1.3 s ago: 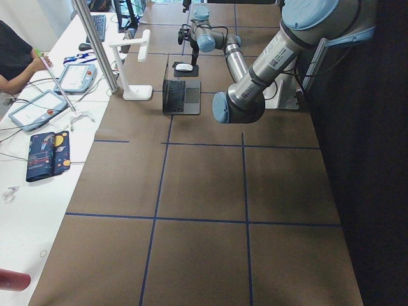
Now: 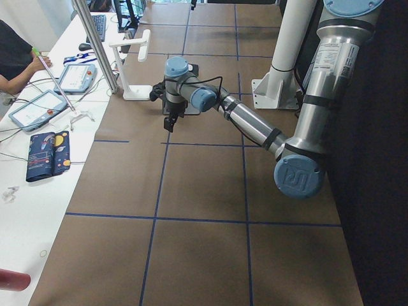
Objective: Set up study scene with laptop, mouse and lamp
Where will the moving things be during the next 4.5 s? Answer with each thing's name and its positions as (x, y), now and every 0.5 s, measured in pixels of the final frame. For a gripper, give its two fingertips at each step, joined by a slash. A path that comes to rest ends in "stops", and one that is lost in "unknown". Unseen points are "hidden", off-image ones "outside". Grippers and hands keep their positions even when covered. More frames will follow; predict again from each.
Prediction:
robot's left gripper: (171, 132)/(181, 119) (168, 169)/(179, 152) (188, 203)/(193, 182) (198, 216)/(202, 193) (197, 216)/(202, 194) (194, 216)/(199, 193) (190, 215)/(194, 193) (191, 215)/(194, 192) (191, 213)/(192, 190) (190, 220)/(191, 197)
robot's right gripper: (193, 11)/(195, 8) (197, 7)/(197, 3) (201, 5)/(200, 0) (201, 4)/outside (201, 4)/outside stops

